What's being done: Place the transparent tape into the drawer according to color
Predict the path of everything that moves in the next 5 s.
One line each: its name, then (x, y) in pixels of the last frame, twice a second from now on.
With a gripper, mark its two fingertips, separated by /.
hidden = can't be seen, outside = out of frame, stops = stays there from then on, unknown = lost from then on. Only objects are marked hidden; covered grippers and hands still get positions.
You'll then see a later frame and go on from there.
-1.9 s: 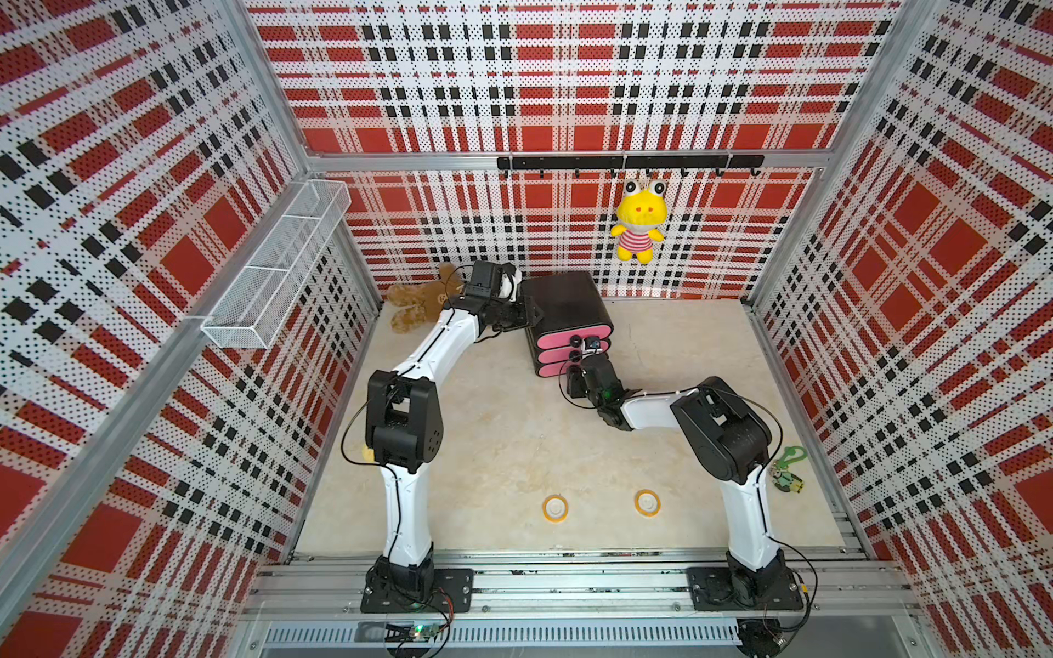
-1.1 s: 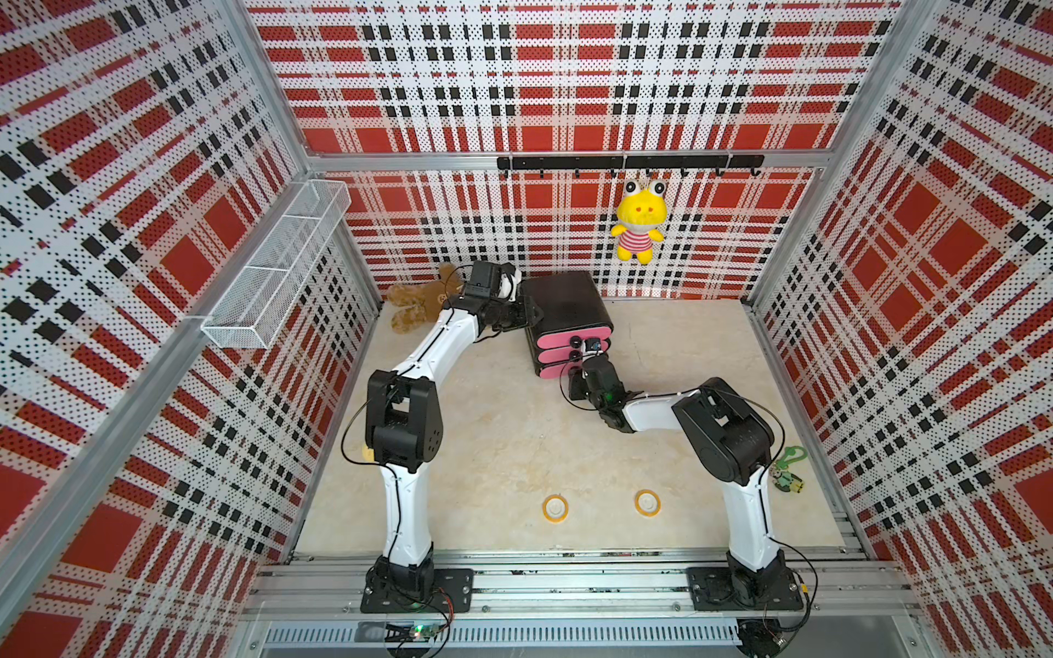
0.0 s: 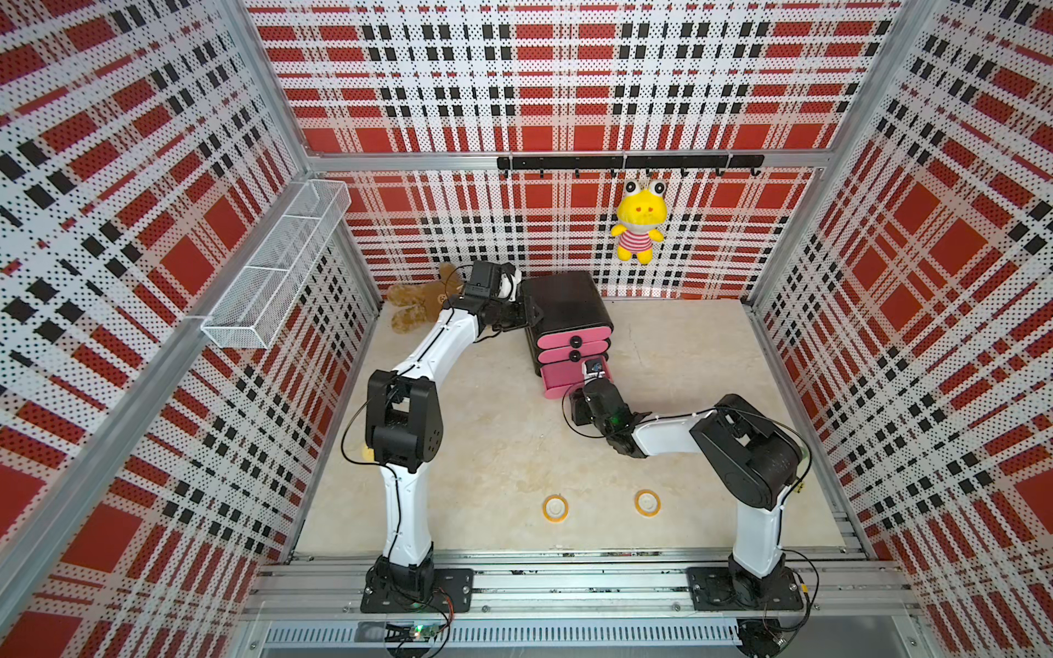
robot's left gripper: (529, 319)/(544, 316) (529, 319)/(544, 316) (526, 321)/(546, 316) (519, 332)/(550, 325) (510, 352)/(541, 343) (503, 384)/(535, 374) (499, 380)/(530, 370) (500, 378)/(530, 368) stops
robot's right gripper: (569, 396)/(589, 393) (572, 392)/(602, 387) (591, 415)/(629, 408) (615, 458)/(655, 452) (628, 480)/(669, 474) (637, 503)/(679, 497) (634, 510)/(673, 503) (629, 506)/(660, 500) stops

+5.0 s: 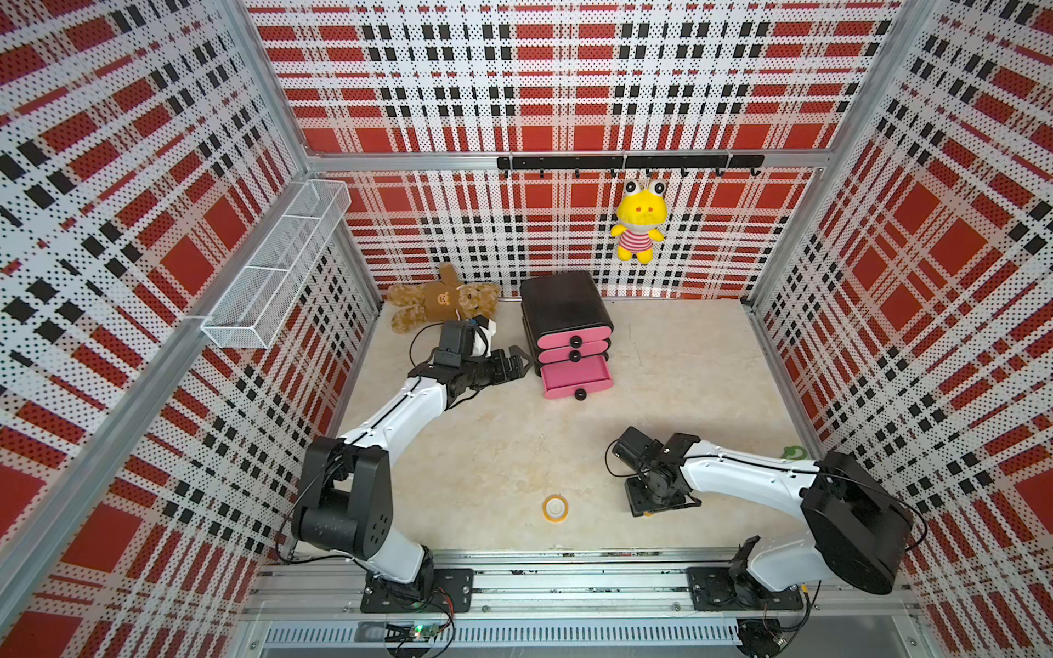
yellow tape ring: (647, 502) (643, 495) (630, 476) hidden hidden hidden hidden hidden hidden hidden hidden
robot's right gripper: (634, 508)/(658, 504) (631, 502)/(655, 497) (616, 479)/(639, 473) (601, 439)/(624, 433) (587, 395)/(609, 390) (581, 381)/(603, 377) (581, 378)/(602, 374) (580, 373)/(600, 370) (579, 373)/(600, 370) (575, 373)/(604, 369) (580, 386)/(609, 381)

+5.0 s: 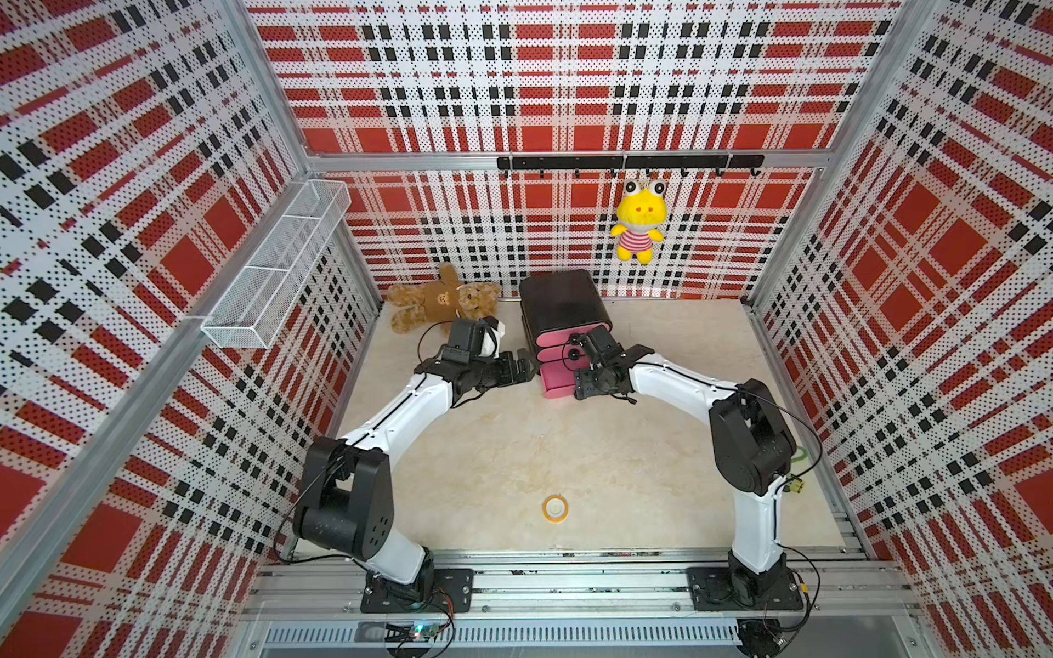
robot's left gripper: (507, 375)/(539, 367) (537, 418)/(574, 419) (543, 465)/(583, 472) (539, 499)/(577, 512) (538, 505)/(572, 518) (546, 506)/(576, 519) (549, 507)/(573, 519) (550, 507)/(573, 519) (544, 491)/(568, 502) (540, 453)/(564, 462) (542, 392)/(566, 398)
robot's right gripper: (580, 386)/(609, 381) (592, 396)/(624, 392) (611, 417)/(646, 416) (609, 430)/(643, 429) (610, 427)/(644, 426) (613, 423)/(647, 422) (616, 423)/(649, 423) stops

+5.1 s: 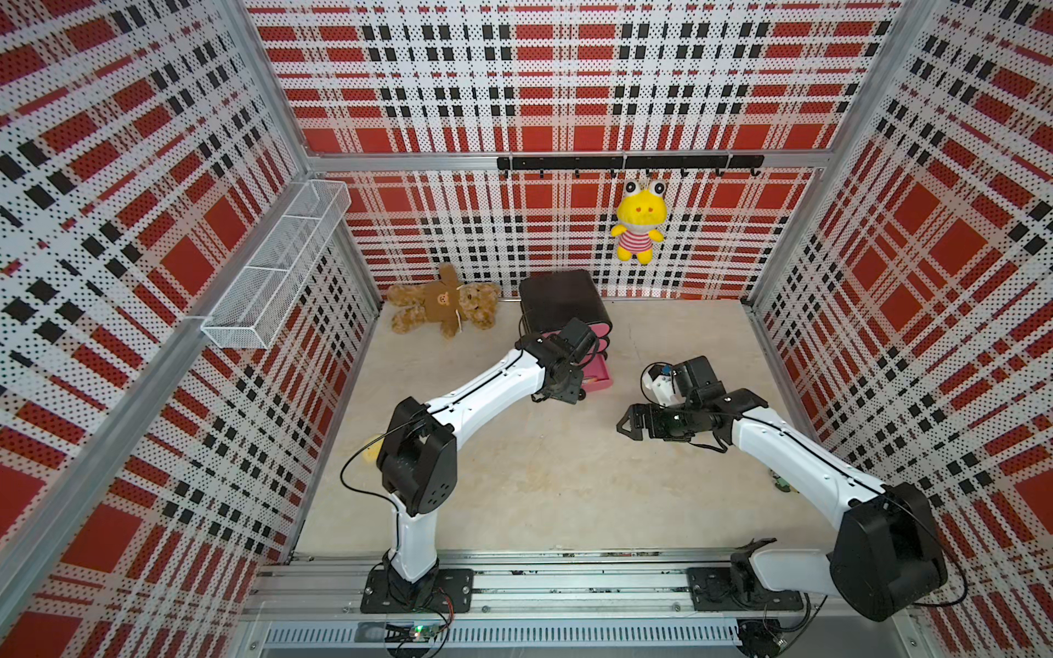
robot's left gripper: (546, 385)/(570, 391) (560, 370)/(582, 376) (553, 375)/(574, 381) (553, 367)/(574, 373) (553, 368)/(574, 375) (545, 366)/(580, 376) (545, 360)/(582, 372) (544, 347)/(585, 357) (504, 320)/(544, 317) (520, 327)/(551, 318) (523, 326)/(545, 318)
robot's right gripper: (619, 428)/(651, 430) (622, 425)/(655, 429) (624, 425)/(657, 429) (624, 424)/(657, 428) (624, 424)/(657, 428) (624, 424)/(657, 428) (623, 423)/(656, 427) (613, 423)/(646, 426) (595, 415)/(628, 415) (585, 410)/(619, 409) (581, 404)/(608, 403)

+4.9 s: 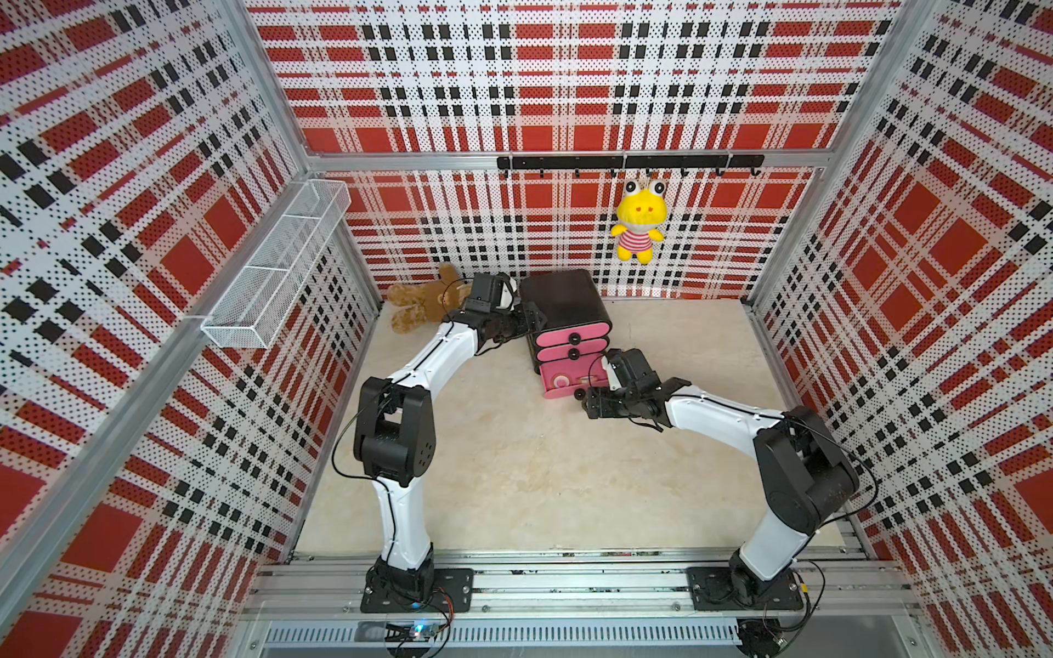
robot's right gripper: (582, 405)/(610, 405) (578, 406)/(599, 405) (574, 402)/(593, 403) (571, 397)/(587, 398) (572, 397)/(586, 398) (570, 385)/(583, 386) (565, 371)/(580, 373) (570, 384)/(587, 386) (567, 379)/(582, 381) stops

